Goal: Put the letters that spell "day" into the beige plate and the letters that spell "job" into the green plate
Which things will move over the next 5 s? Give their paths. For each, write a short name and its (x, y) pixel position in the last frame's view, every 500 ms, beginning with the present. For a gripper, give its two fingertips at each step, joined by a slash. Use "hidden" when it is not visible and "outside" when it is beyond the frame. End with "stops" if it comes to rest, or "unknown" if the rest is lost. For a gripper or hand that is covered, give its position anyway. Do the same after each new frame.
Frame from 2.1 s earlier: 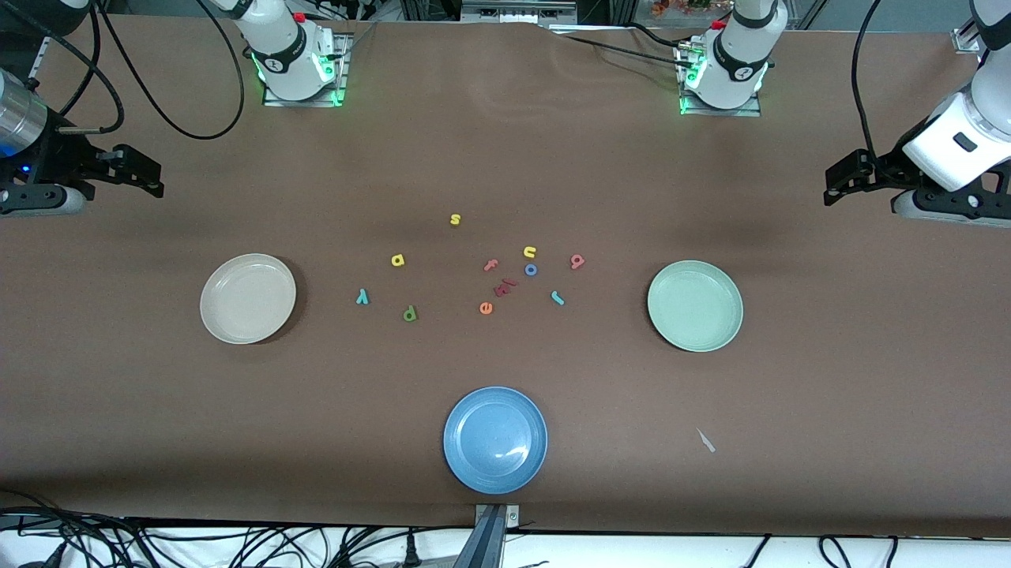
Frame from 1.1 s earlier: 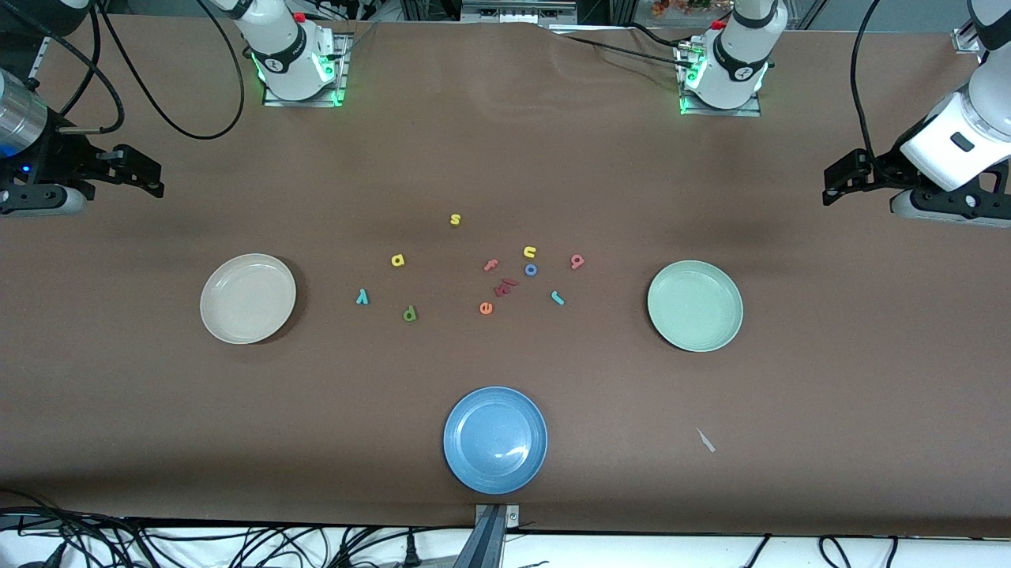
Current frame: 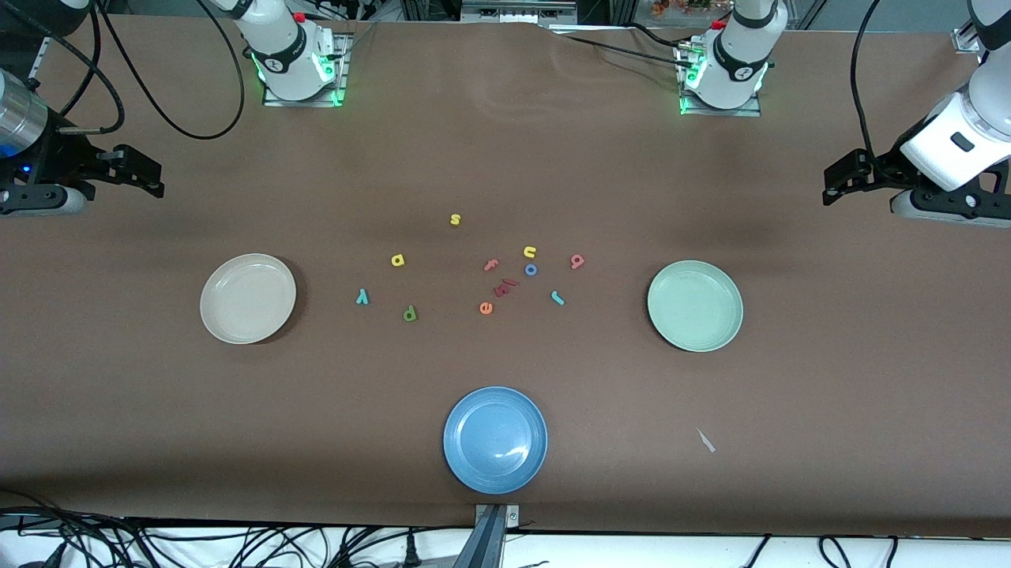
robot's left gripper: (826, 199)/(889, 206) (826, 199)/(889, 206) (826, 199)/(889, 206) (826, 199)/(889, 206) (826, 199)/(889, 206) (826, 199)/(889, 206) (826, 199)/(889, 206) (826, 199)/(889, 206) (815, 200)/(878, 209) (749, 209)/(806, 224) (650, 241)/(705, 241)
robot's right gripper: (96, 194)/(159, 192) (96, 194)/(159, 192) (97, 194)/(159, 192) (97, 194)/(159, 192) (97, 194)/(159, 192) (97, 194)/(160, 192) (97, 194)/(160, 192) (97, 194)/(160, 192) (101, 194)/(163, 191) (127, 199)/(188, 193) (187, 215)/(245, 205)

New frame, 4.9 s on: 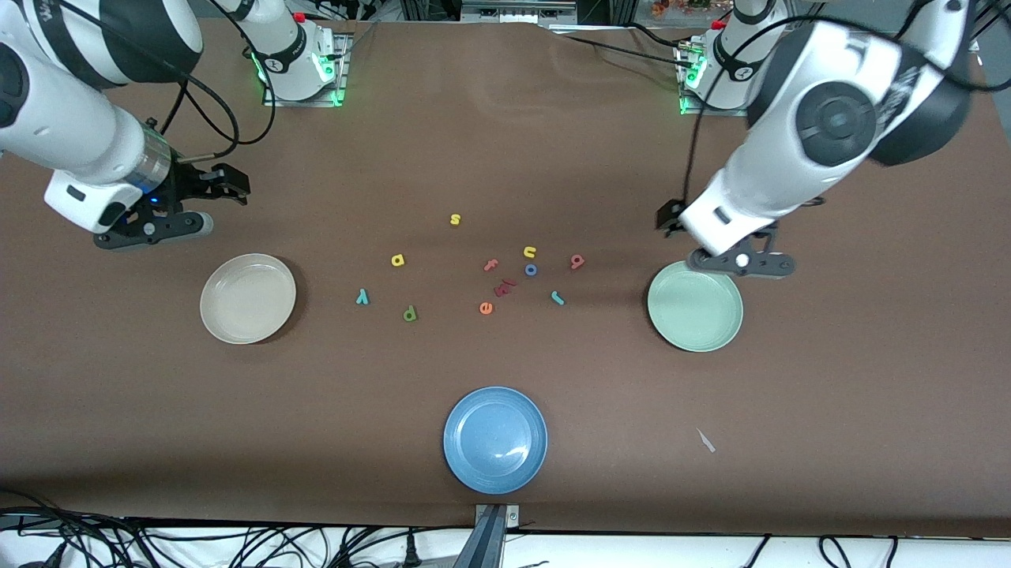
teal letter j: (558, 297) (558, 297) hidden hidden hidden hidden hidden hidden hidden hidden (687, 314)
robot's left gripper: (670, 231)/(726, 236) (595, 292)/(641, 273) (551, 322)/(582, 302) (552, 314)/(568, 302) (549, 299)/(559, 291) (567, 299)/(571, 296) (648, 293)/(653, 289) (687, 311)/(692, 308) (675, 317)/(693, 307) (653, 289)/(696, 272) (590, 266)/(633, 252)
robot's right gripper: (183, 210)/(241, 200) (212, 241)/(265, 232) (267, 258)/(315, 250) (306, 288)/(349, 280) (331, 293)/(372, 289) (338, 300)/(375, 299) (349, 304)/(371, 304) (356, 305)/(367, 305) (341, 306)/(352, 307) (275, 316)/(287, 315) (242, 316)/(261, 312)

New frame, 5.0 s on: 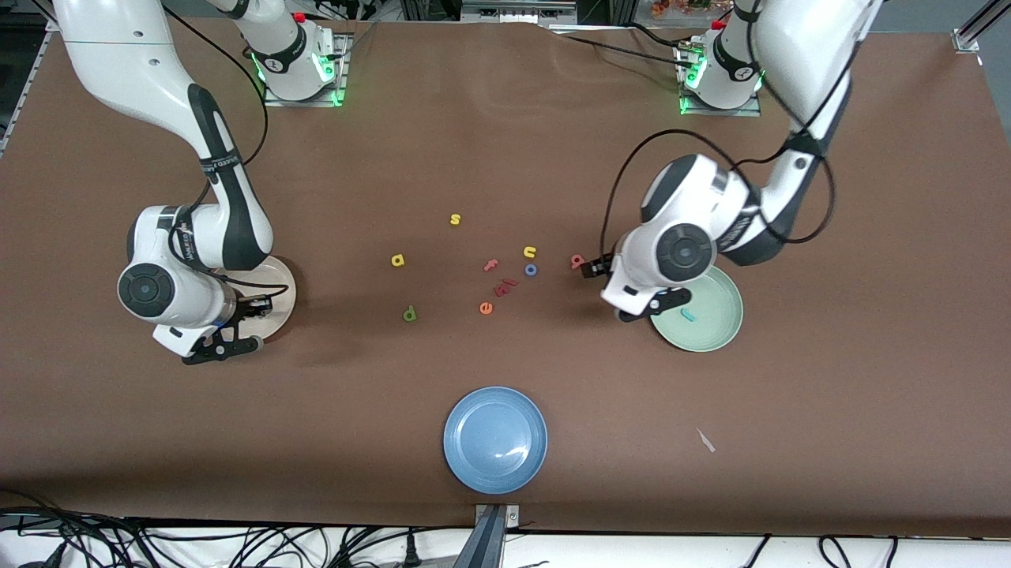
robot's left gripper: (592, 265)/(635, 252) (569, 277)/(606, 260) (553, 273)/(585, 253) (554, 266)/(584, 246) (561, 265)/(583, 250) (565, 266)/(581, 255) (568, 267)/(583, 258) (571, 268)/(582, 260) (623, 272)/(636, 265) (696, 290)/(711, 286) (681, 296)/(700, 290)
robot's right gripper: (243, 316)/(261, 312) (253, 312)/(296, 304) (308, 297)/(350, 293) (342, 274)/(383, 269) (373, 261)/(412, 253) (372, 262)/(409, 250) (376, 263)/(406, 253) (380, 266)/(407, 257) (386, 267)/(404, 261) (389, 267)/(401, 264) (351, 279)/(364, 277)

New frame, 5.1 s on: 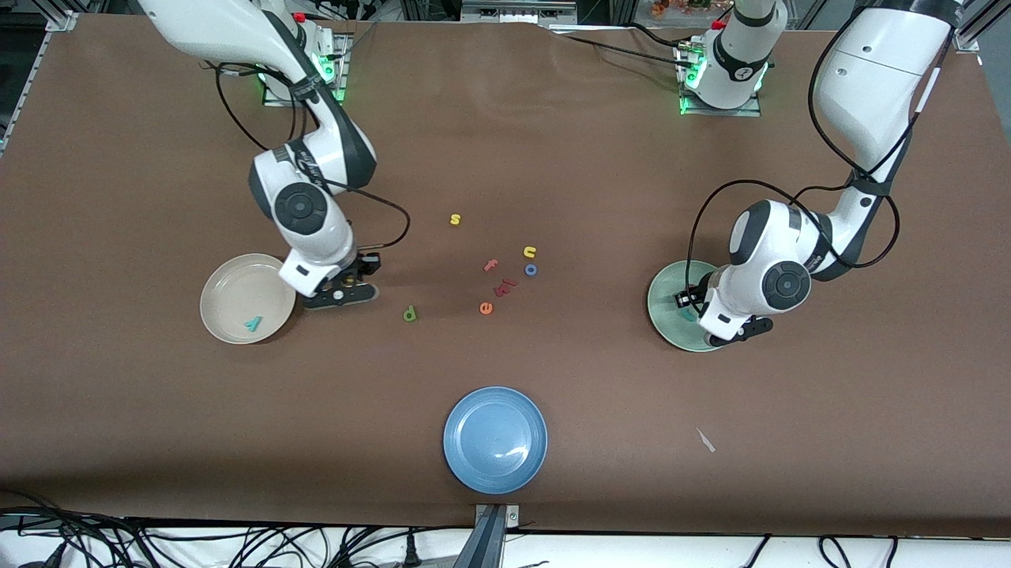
robot's left gripper: (681, 296)/(701, 290) (635, 279)/(676, 265) (556, 259)/(599, 251) (532, 261)/(567, 258) (522, 264)/(553, 261) (522, 267)/(549, 265) (522, 267)/(546, 266) (528, 268)/(538, 268) (527, 269)/(538, 268) (531, 274)/(542, 273) (564, 280)/(575, 279)
robot's right gripper: (343, 280)/(356, 278) (260, 291)/(275, 290) (238, 294)/(268, 291) (276, 295)/(320, 293) (336, 301)/(380, 299) (366, 313)/(409, 309) (384, 318)/(425, 312) (393, 317)/(427, 311) (396, 318)/(425, 311) (399, 318)/(418, 314) (402, 317)/(414, 315)

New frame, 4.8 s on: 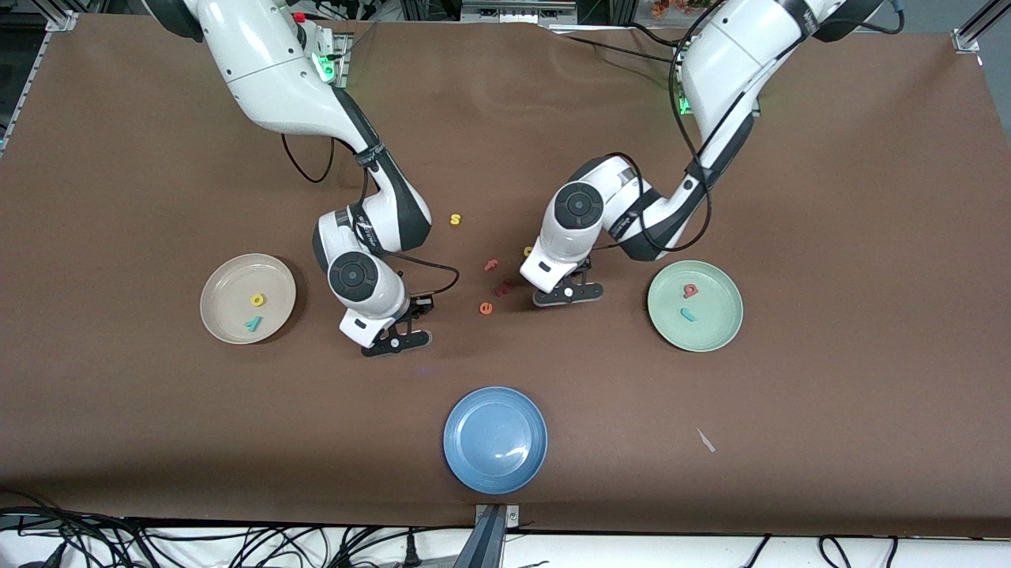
robot's left gripper: (546, 279)/(557, 278) (618, 287)/(630, 287) (693, 307)/(705, 308) (680, 305)/(691, 307) (672, 305)/(699, 309) (696, 304)/(744, 310) (742, 268)/(801, 270) (772, 252)/(836, 257) (798, 221)/(861, 227) (804, 196)/(867, 201) (807, 197)/(870, 202)
robot's right gripper: (402, 318)/(414, 315) (397, 316)/(408, 313) (329, 312)/(342, 311) (271, 296)/(283, 294) (246, 293)/(268, 288) (239, 291)/(284, 285) (250, 275)/(297, 269) (263, 253)/(313, 249) (224, 216)/(280, 212) (129, 183)/(193, 186) (98, 173)/(159, 180)

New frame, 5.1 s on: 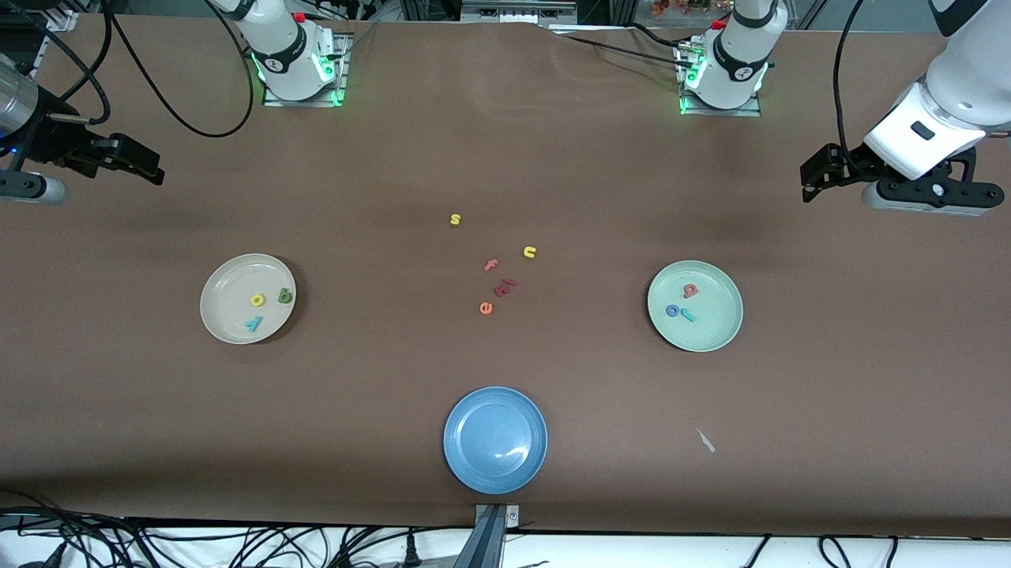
robot's right gripper: (99, 172)/(159, 179) (99, 173)/(160, 177) (97, 178)/(158, 182) (93, 186)/(155, 190) stops

